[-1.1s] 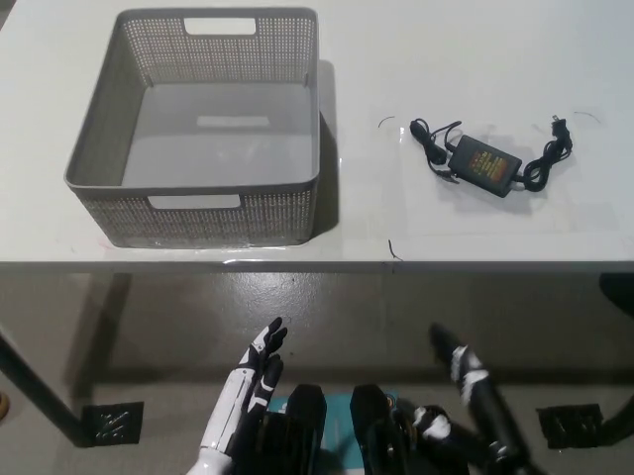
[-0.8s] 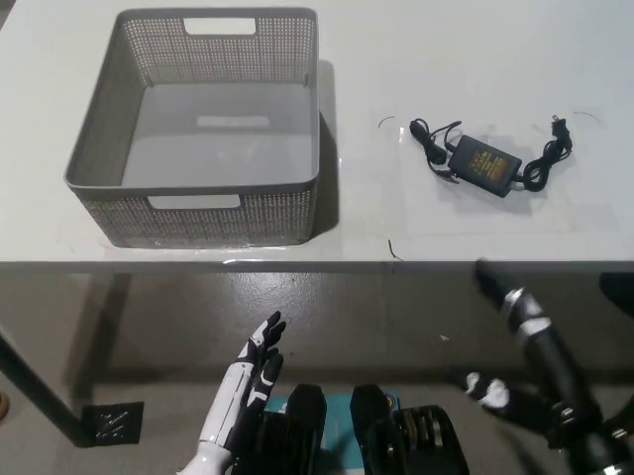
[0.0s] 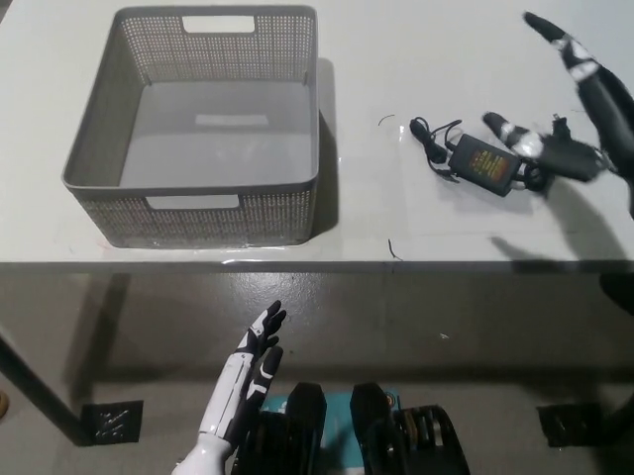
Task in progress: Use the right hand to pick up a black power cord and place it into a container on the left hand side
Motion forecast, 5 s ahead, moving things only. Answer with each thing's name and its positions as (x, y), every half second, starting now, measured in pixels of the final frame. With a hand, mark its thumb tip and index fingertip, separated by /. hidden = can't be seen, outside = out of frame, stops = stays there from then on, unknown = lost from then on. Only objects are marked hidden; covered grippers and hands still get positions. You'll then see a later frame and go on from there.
black power adapter with cord: (486, 162) (486, 162) (486, 162) (486, 162) (486, 162) (485, 158) (489, 135) (481, 98) hidden hidden (163, 2)
right hand: (485, 117)/(525, 15) (459, 95)/(491, 9) (469, 122)/(492, 50) (485, 172)/(497, 112) (471, 195)/(495, 142) (474, 188)/(493, 138) (487, 157)/(495, 111) (475, 122)/(489, 72) outside outside (184, 2)/(188, 0)

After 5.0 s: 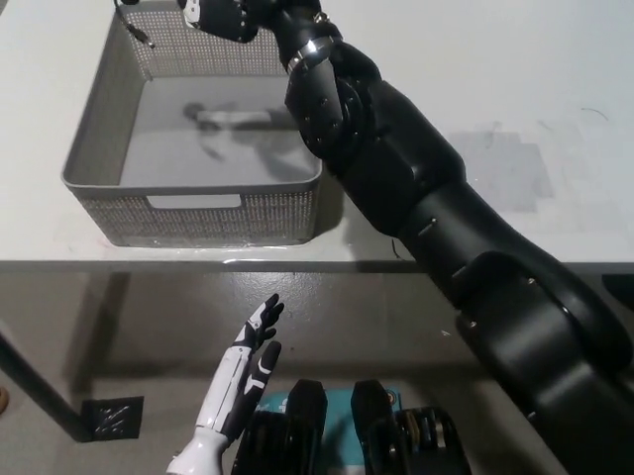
black power adapter with cord: (163, 2) (203, 16) (206, 82) (212, 185) stops
left hand: (276, 342)/(276, 295) (279, 339)/(278, 289) (282, 325)/(282, 274) (290, 324)/(285, 271) (295, 324)/(287, 273) (303, 330)/(285, 276) (307, 332)/(284, 277) (298, 330)/(283, 277) (281, 321)/(280, 272) (279, 309)/(279, 260) (279, 309)/(279, 260)
right hand: (184, 2)/(188, 0) (203, 27)/(207, 3) (206, 103)/(206, 41) (184, 138)/(210, 47) (152, 74)/(193, 0) outside outside (454, 132)/(536, 34) (405, 295)/(455, 196) (391, 381)/(432, 298) (399, 382)/(440, 304)

